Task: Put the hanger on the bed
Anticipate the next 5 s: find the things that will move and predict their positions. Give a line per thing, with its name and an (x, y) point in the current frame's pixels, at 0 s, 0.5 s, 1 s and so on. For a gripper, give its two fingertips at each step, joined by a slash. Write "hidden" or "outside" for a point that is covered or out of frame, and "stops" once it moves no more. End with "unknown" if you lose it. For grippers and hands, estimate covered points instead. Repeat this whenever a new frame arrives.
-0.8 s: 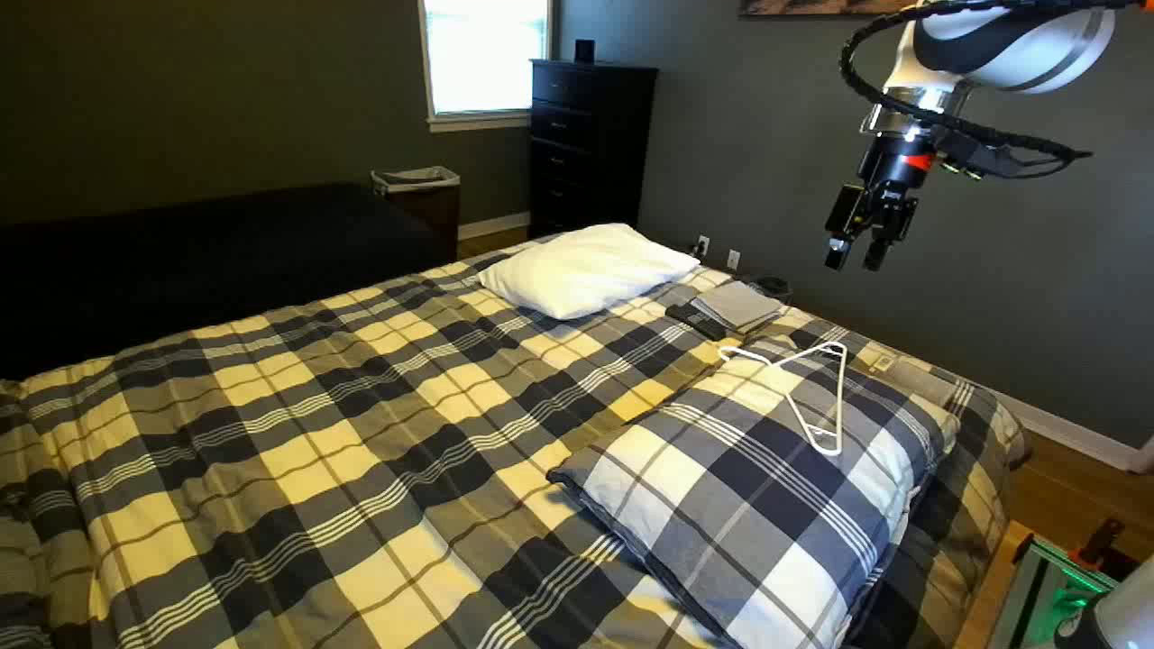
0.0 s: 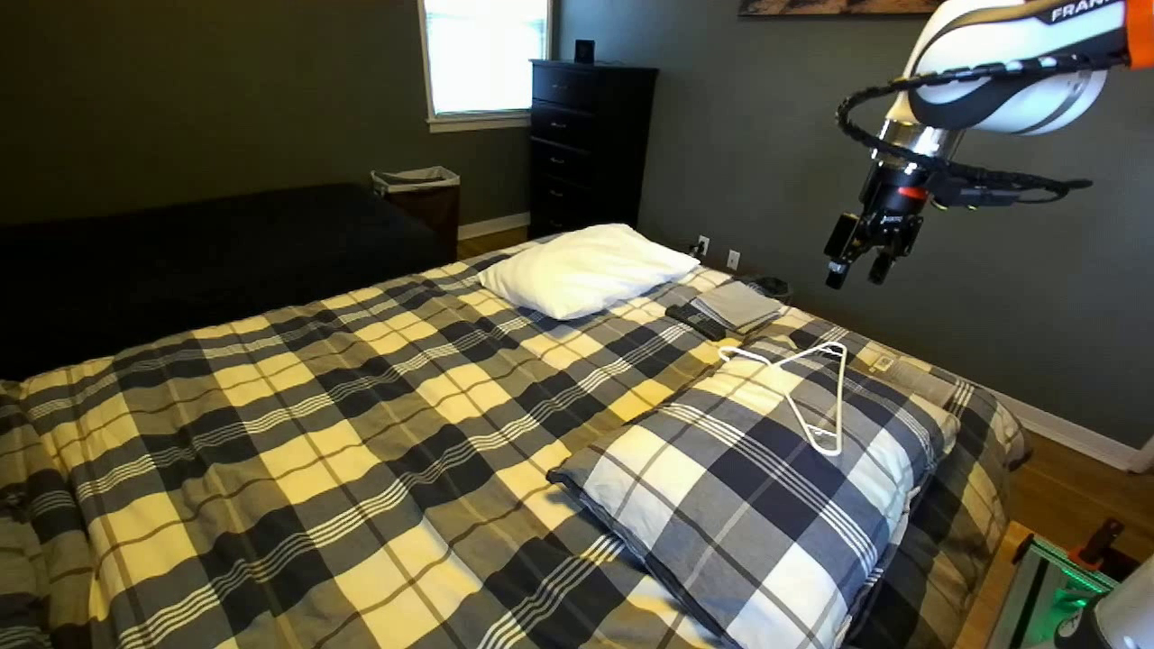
white plastic hanger: (801, 384) (801, 384) (801, 384) (801, 384) (801, 387) (794, 380) (744, 345) (620, 334) (539, 340) (476, 424) (448, 502)
gripper: (873, 283)/(835, 289) (879, 345)/(837, 350) (868, 386)/(823, 384) (832, 399)/(794, 391) (810, 412)/(793, 409) (795, 410)/(791, 409) (763, 384)/(760, 385) (655, 355)/(652, 357) (569, 392)/(567, 395) (534, 450)/(532, 453) (507, 590)/(507, 595)

